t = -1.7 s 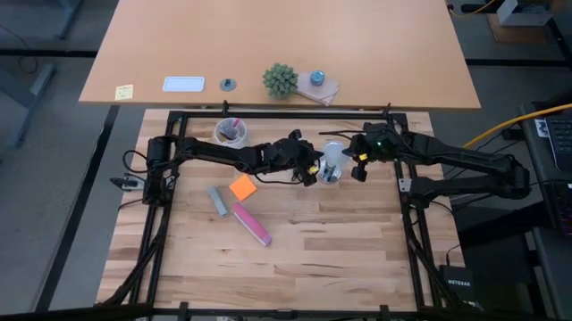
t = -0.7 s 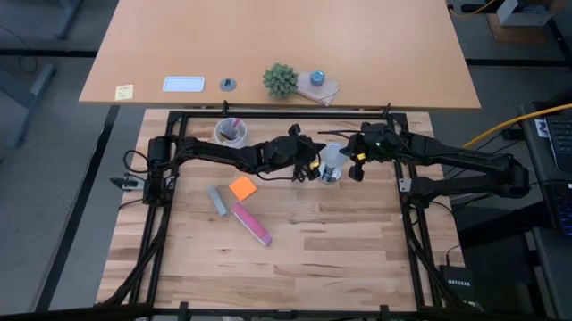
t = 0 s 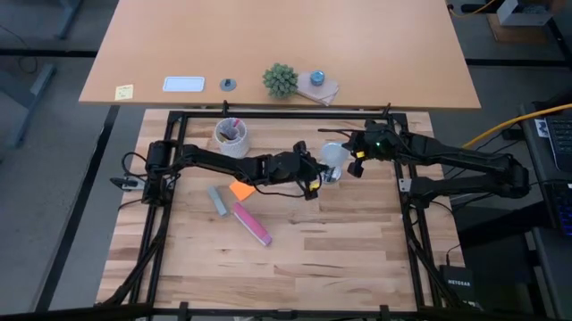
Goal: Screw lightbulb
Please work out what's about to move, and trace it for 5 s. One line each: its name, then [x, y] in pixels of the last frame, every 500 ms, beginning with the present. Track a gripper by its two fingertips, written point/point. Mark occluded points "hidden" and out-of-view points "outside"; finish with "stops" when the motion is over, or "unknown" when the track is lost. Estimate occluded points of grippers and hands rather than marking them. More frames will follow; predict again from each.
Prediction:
robot's left gripper: [328, 167]/[328, 167] [326, 162]/[326, 162] [324, 153]/[324, 153] [321, 143]/[321, 143] [321, 139]/[321, 139] [324, 163]/[324, 163] [321, 161]/[321, 161] [326, 165]/[326, 165] [324, 156]/[324, 156] [319, 149]/[319, 149] [317, 146]/[317, 146]

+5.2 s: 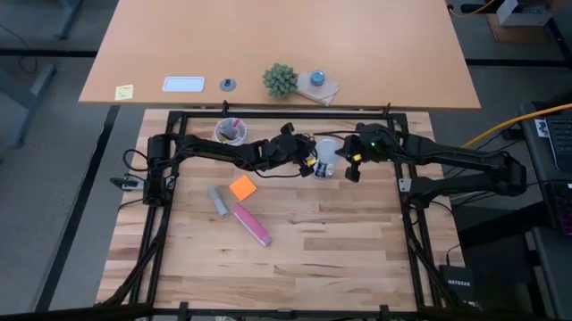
robot's left gripper: [316, 144]/[316, 144] [314, 138]/[314, 138] [318, 148]/[318, 148] [320, 161]/[320, 161] [319, 160]/[319, 160] [316, 153]/[316, 153] [314, 148]/[314, 148] [310, 148]/[310, 148] [319, 157]/[319, 157] stops
robot's right gripper: [336, 152]/[336, 152] [334, 149]/[334, 149] [339, 139]/[339, 139] [339, 142]/[339, 142] [339, 146]/[339, 146] [337, 150]/[337, 150] [333, 145]/[333, 145] [339, 132]/[339, 132] [340, 136]/[340, 136] [337, 138]/[337, 138] [341, 129]/[341, 129]

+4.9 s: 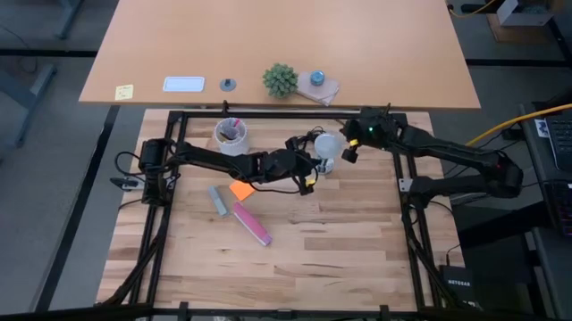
robot's left gripper: [320, 161]/[320, 161] [320, 160]/[320, 160] [320, 159]/[320, 159] [319, 157]/[319, 157] [318, 153]/[318, 153] [314, 148]/[314, 148] [323, 161]/[323, 161] [322, 155]/[322, 155] [317, 148]/[317, 148] [313, 140]/[313, 140] [310, 135]/[310, 135]
robot's right gripper: [341, 130]/[341, 130] [347, 108]/[347, 108] [338, 128]/[338, 128] [335, 135]/[335, 135] [335, 136]/[335, 136] [335, 136]/[335, 136] [335, 136]/[335, 136] [335, 136]/[335, 136] [336, 138]/[336, 138] [335, 141]/[335, 141] [334, 136]/[334, 136]

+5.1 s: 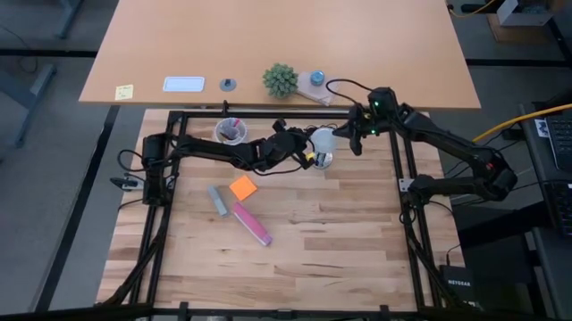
robot's left gripper: [310, 133]/[310, 133] [319, 150]/[319, 150] [316, 147]/[316, 147] [316, 144]/[316, 144] [312, 136]/[312, 136] [311, 133]/[311, 133] [312, 126]/[312, 126] [321, 142]/[321, 142] [316, 144]/[316, 144] [312, 137]/[312, 137] [310, 129]/[310, 129]
robot's right gripper: [333, 133]/[333, 133] [334, 123]/[334, 123] [333, 127]/[333, 127] [335, 130]/[335, 129] [336, 135]/[336, 135] [334, 140]/[334, 140] [341, 124]/[341, 124] [336, 121]/[336, 121] [333, 125]/[333, 125] [335, 131]/[335, 131] [332, 142]/[332, 142]

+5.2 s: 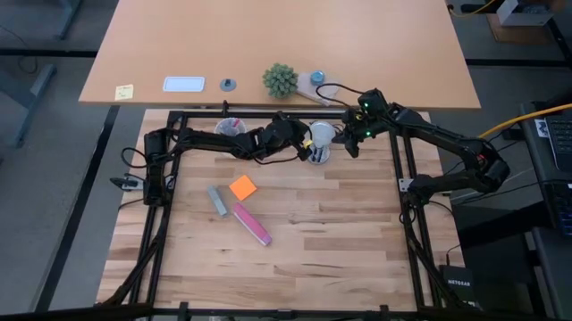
robot's left gripper: [309, 129]/[309, 129] [311, 127]/[311, 127] [320, 142]/[320, 142] [319, 151]/[319, 151] [314, 144]/[314, 144] [312, 138]/[312, 138] [308, 131]/[308, 131] [307, 127]/[307, 127] [306, 121]/[306, 121] [314, 146]/[314, 146] [315, 146]/[315, 146]
robot's right gripper: [333, 140]/[333, 140] [344, 124]/[344, 124] [343, 119]/[343, 119] [333, 119]/[333, 119] [330, 122]/[330, 122] [329, 125]/[329, 125] [330, 136]/[330, 136] [328, 138]/[328, 137] [334, 117]/[334, 117] [330, 120]/[330, 120] [329, 123]/[329, 123]

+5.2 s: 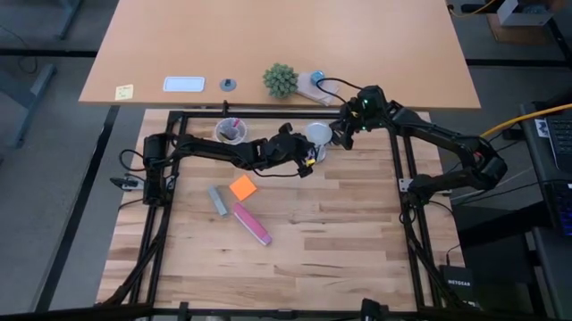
robot's left gripper: [314, 143]/[314, 143] [310, 138]/[310, 138] [308, 137]/[308, 137] [314, 153]/[314, 153] [311, 153]/[311, 153] [303, 172]/[303, 172] [299, 178]/[299, 178] [299, 179]/[299, 179] [299, 178]/[299, 178] [303, 165]/[303, 165] [302, 146]/[302, 146]
robot's right gripper: [330, 125]/[330, 125] [330, 134]/[330, 134] [326, 142]/[326, 142] [331, 136]/[331, 136] [349, 134]/[349, 134] [359, 144]/[359, 144] stops

